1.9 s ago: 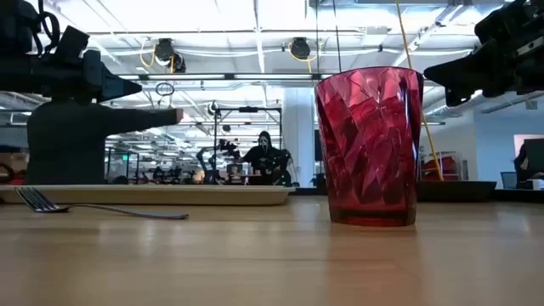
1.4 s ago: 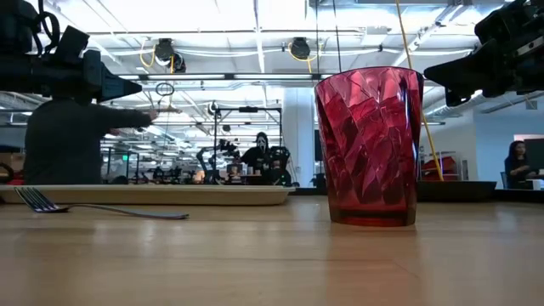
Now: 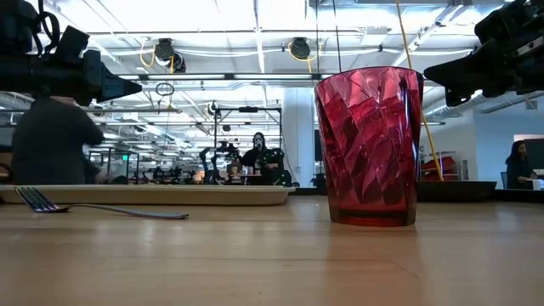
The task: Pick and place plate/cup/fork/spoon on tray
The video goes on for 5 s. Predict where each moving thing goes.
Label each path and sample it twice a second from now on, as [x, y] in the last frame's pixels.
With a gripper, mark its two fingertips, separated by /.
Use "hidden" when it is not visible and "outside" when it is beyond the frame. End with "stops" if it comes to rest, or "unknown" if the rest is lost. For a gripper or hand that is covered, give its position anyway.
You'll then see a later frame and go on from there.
robot's left gripper: [142, 89]/[143, 88] [142, 89]/[143, 88] [142, 89]/[143, 88] [143, 88]/[143, 86] [144, 92]/[144, 90] [150, 55]/[150, 52] [215, 66]/[215, 62] [265, 66]/[271, 52] [301, 47]/[309, 25] [317, 46]/[331, 20] [313, 48]/[331, 19]
robot's right gripper: [426, 82]/[426, 82] [426, 82]/[426, 82] [424, 62]/[424, 62] [425, 36]/[425, 36] [420, 44]/[420, 44] [413, 63]/[413, 63] [413, 86]/[412, 86] [412, 92]/[415, 95] [416, 99]/[425, 104] [414, 115]/[423, 117] [414, 117]/[423, 119]

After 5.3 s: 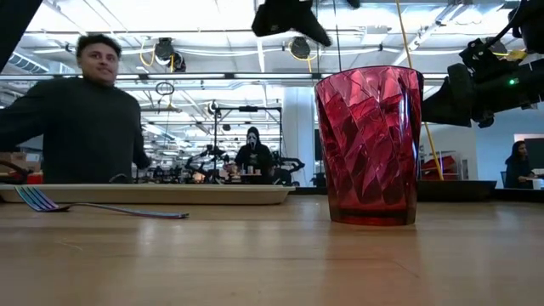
red faceted plastic cup: [370, 144] [370, 144] [365, 144] [361, 144] [355, 143] [344, 135] [315, 125] [280, 114] [245, 104] [275, 93] [221, 76]
robot's left gripper: [327, 42]/[351, 6] [316, 89]/[342, 65] [308, 94]/[333, 73] [308, 117]/[333, 100] [299, 133]/[323, 120] [309, 125]/[309, 125] [293, 102]/[293, 102] [230, 78]/[230, 78] [234, 92]/[234, 92] [264, 91]/[264, 91] [210, 68]/[210, 68]
robot's right gripper: [414, 117]/[423, 119] [413, 121]/[421, 124] [413, 132]/[421, 134] [413, 134]/[421, 135] [413, 134]/[421, 135] [413, 134]/[421, 135] [413, 134]/[421, 135] [413, 134]/[421, 135] [412, 134]/[419, 137] [412, 132]/[421, 132] [408, 122]/[418, 121]

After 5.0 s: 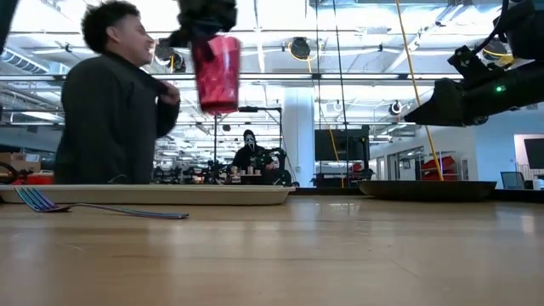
red faceted plastic cup: [217, 75] [163, 116] [139, 133] [138, 146] [142, 156] [144, 156] [135, 158] [129, 161] [126, 162] stops
robot's left gripper: [207, 70]/[207, 70] [149, 108]/[149, 108] [127, 120]/[127, 120] [125, 143]/[125, 143] [125, 145]/[125, 145] [133, 144]/[133, 144] [98, 141]/[99, 141] [106, 152]/[107, 152] [95, 141]/[95, 141] [97, 145]/[98, 145] [101, 147]/[102, 147]
robot's right gripper: [408, 123]/[418, 122] [406, 119]/[417, 119] [404, 118]/[413, 119] [404, 120]/[413, 122] [403, 114]/[411, 116] [399, 100]/[406, 104] [399, 101]/[406, 103] [397, 97]/[402, 98] [397, 96]/[401, 97] [397, 97]/[401, 98] [399, 104]/[402, 105]

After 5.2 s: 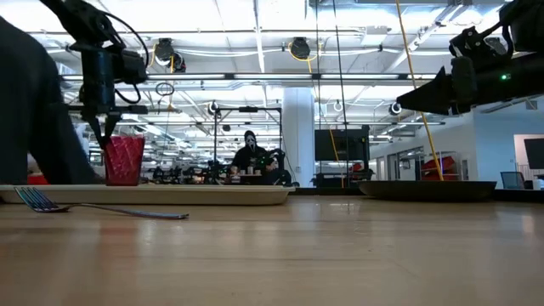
robot's left gripper: [104, 149]/[105, 149] [99, 151]/[110, 150] [97, 149]/[109, 149] [105, 149]/[117, 148] [102, 132]/[113, 131] [132, 111]/[140, 108] [142, 137]/[149, 137] [136, 147]/[144, 149] [132, 146]/[139, 148] [128, 145]/[136, 148] [120, 160]/[128, 162]
robot's right gripper: [399, 108]/[403, 109] [400, 111]/[403, 111] [400, 112]/[403, 113] [400, 109]/[402, 111] [400, 110]/[402, 112] [399, 107]/[401, 108] [397, 96]/[399, 97] stops

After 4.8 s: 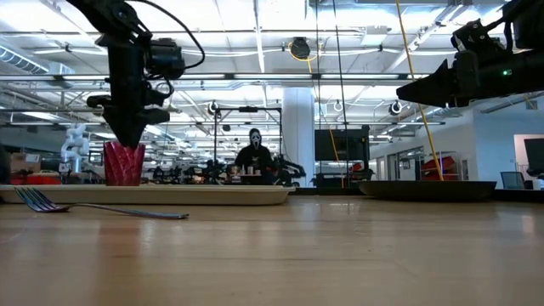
dark round plate: [428, 190] [428, 190] [428, 190] [428, 190] [428, 190] [428, 190] [428, 190] [428, 190] [415, 186] [350, 166] [285, 146]
robot's left gripper: [127, 147]/[134, 150] [115, 167]/[123, 170] [123, 163]/[131, 166] [120, 163]/[128, 166] [141, 154]/[149, 155] [234, 62]/[239, 54] [237, 22]/[240, 14] [239, 20]/[242, 12] [239, 25]/[242, 18] [239, 25]/[242, 18] [238, 18]/[241, 11]
robot's right gripper: [398, 100]/[400, 100] [398, 100]/[400, 100] [398, 100]/[400, 100] [398, 100]/[400, 100] [399, 106]/[401, 106] [394, 70]/[395, 76] [396, 111]/[396, 110] [418, 168]/[415, 162] [417, 185]/[414, 180] [375, 159]/[375, 159] [312, 141]/[312, 141]

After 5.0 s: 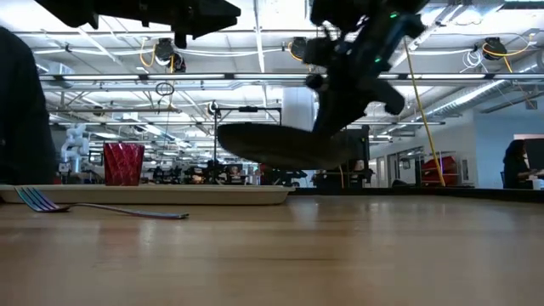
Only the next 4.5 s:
dark round plate: [285, 146] [237, 151] [190, 156] [181, 169] [180, 178] [180, 185] [180, 185] [173, 185] [167, 185] [167, 185]
robot's left gripper: [238, 18]/[241, 11] [221, 5]/outside [220, 8]/outside [221, 5]/outside [221, 5]/outside [220, 5]/outside [220, 4]/outside [219, 11]/[220, 1] stops
robot's right gripper: [312, 141]/[312, 141] [252, 158]/[252, 158] [224, 167]/[224, 167] [221, 163]/[221, 163] [229, 169]/[225, 165] [264, 162]/[261, 158] [259, 179]/[256, 176] [244, 185]/[242, 181] [236, 185]/[234, 181] [256, 183]/[254, 180]

